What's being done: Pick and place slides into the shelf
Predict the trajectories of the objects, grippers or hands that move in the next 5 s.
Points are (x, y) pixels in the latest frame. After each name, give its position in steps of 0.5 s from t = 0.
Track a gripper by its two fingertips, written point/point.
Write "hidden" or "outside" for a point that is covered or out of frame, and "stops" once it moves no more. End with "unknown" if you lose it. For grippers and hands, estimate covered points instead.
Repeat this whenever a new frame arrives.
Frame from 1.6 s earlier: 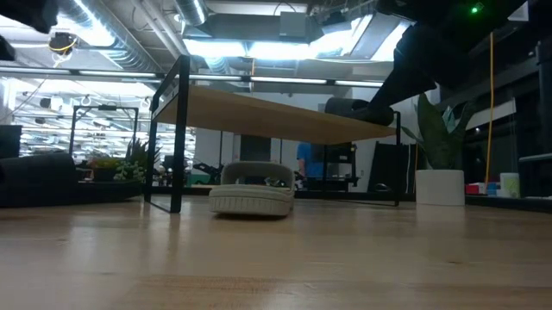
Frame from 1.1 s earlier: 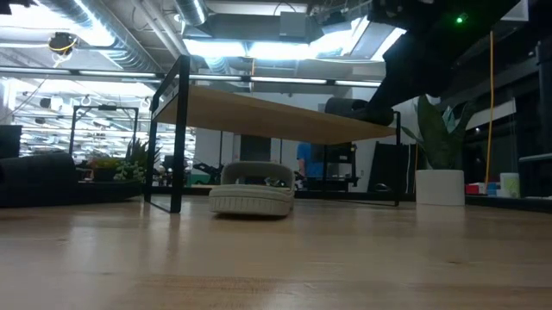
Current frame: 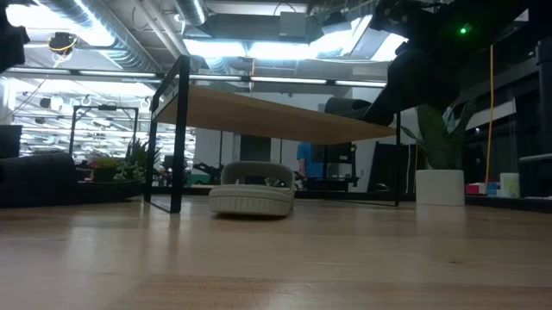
black slide sandal: (62, 183) (64, 183) (67, 183) (69, 183) (55, 175) (43, 160) (35, 143) (50, 109) (101, 57) (163, 32) (225, 7)
robot's left gripper: outside (4, 148)/outside (13, 162)/outside (38, 158)/(25, 177) (15, 168)/(14, 169) outside outside outside outside outside outside
robot's right gripper: (360, 110)/(360, 110) (360, 110)/(360, 109) (359, 109)/(359, 109) (358, 109)/(358, 108) (358, 109)/(358, 109) (356, 108)/(356, 107) (345, 99)/(345, 99) (344, 99)/(344, 99) (344, 99)/(344, 99) (344, 99)/(345, 98) (335, 91)/(336, 90)

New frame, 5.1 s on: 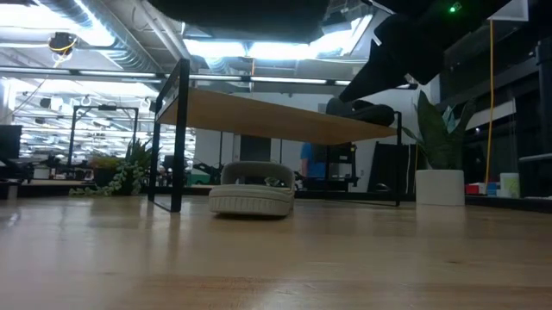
black slide sandal: (237, 2) (241, 24) (241, 61) (245, 83) (257, 85) (276, 84) (291, 81) (297, 84) (303, 89) (309, 93) (315, 97)
robot's left gripper: outside (222, 4)/(222, 4) (217, 45)/(217, 45) (221, 73)/(221, 73) (243, 73)/(244, 75) (268, 67)/(270, 69) (280, 62)/(281, 63) (286, 64)/(290, 66) (296, 67)/(301, 68) (306, 59)/(312, 59) (305, 36)/(309, 37)
robot's right gripper: (336, 90)/(336, 90) (335, 90)/(336, 90) (333, 93)/(333, 93) (330, 98)/(330, 98) stops

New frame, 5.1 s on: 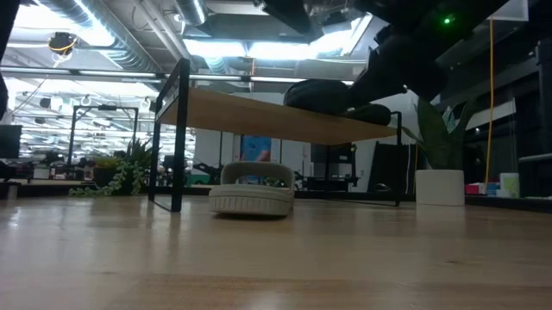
robot's left gripper: (299, 27)/(303, 27) outside (231, 3)/outside (207, 24)/(207, 21) (200, 33)/(200, 30) (199, 38)/(199, 35) stops
robot's right gripper: (335, 97)/(335, 97) (329, 64)/(329, 64) (332, 17)/(332, 17) (318, 9)/(319, 11) (319, 30)/(318, 31) (317, 63)/(315, 62) (319, 74)/(318, 73) (327, 79)/(324, 79) (326, 81)/(326, 81) (325, 81)/(325, 80) (318, 48)/(318, 48)

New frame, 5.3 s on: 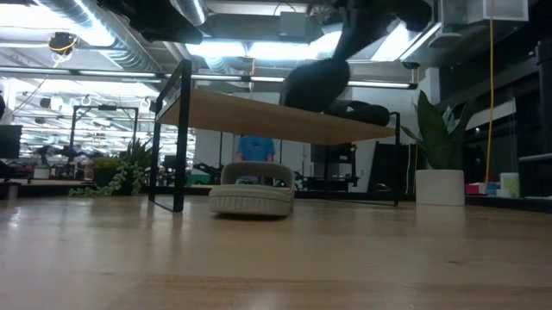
black slide sandal: (315, 89) (319, 92) (323, 96) (327, 99) (329, 99) (330, 101) (329, 103) (329, 105) stops
robot's right gripper: (332, 55)/(331, 55) (338, 69)/(338, 69) (356, 78)/(356, 78) (346, 74)/(346, 74) (347, 74)/(347, 74) (350, 78)/(350, 78) (351, 82)/(349, 82) (362, 86)/(360, 86) (356, 85)/(355, 84) stops

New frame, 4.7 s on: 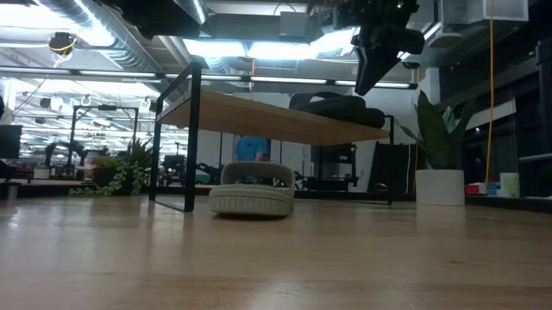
robot's left gripper: (196, 31)/(196, 27) (196, 31)/(196, 27) (196, 32)/(195, 28) (196, 33)/(195, 29) (195, 34)/(195, 30) (195, 34)/(195, 30) (195, 34)/(195, 30) (195, 34)/(195, 30) (195, 34)/(194, 30) (194, 37)/(192, 33) (186, 51)/(185, 47)
robot's right gripper: (356, 85)/(354, 83) (353, 76)/(352, 75) (354, 87)/(354, 87) (352, 96)/(350, 95) (351, 97)/(349, 95) (351, 97)/(349, 96) (360, 98)/(357, 97) (364, 97)/(363, 97) (366, 68)/(366, 68) (361, 92)/(361, 92) (345, 99)/(345, 100)

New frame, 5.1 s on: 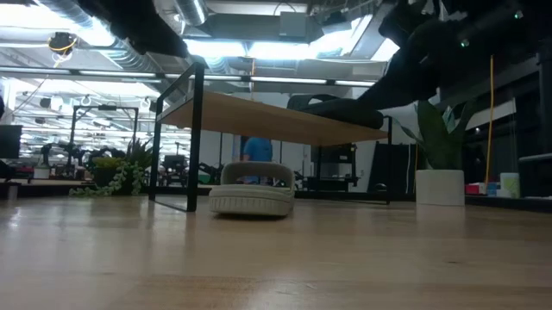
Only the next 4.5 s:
robot's left gripper: (186, 53)/(184, 49) (169, 59)/(162, 52) (135, 37)/(122, 27) (126, 34)/(111, 24) stops
robot's right gripper: (343, 99)/(343, 99) (307, 109)/(307, 109) (272, 125)/(272, 124) (252, 117)/(253, 116) (240, 157)/(241, 151) (229, 171)/(231, 162) (231, 175)/(234, 166) (236, 187)/(238, 177) (237, 208)/(239, 196) (240, 205)/(241, 200)

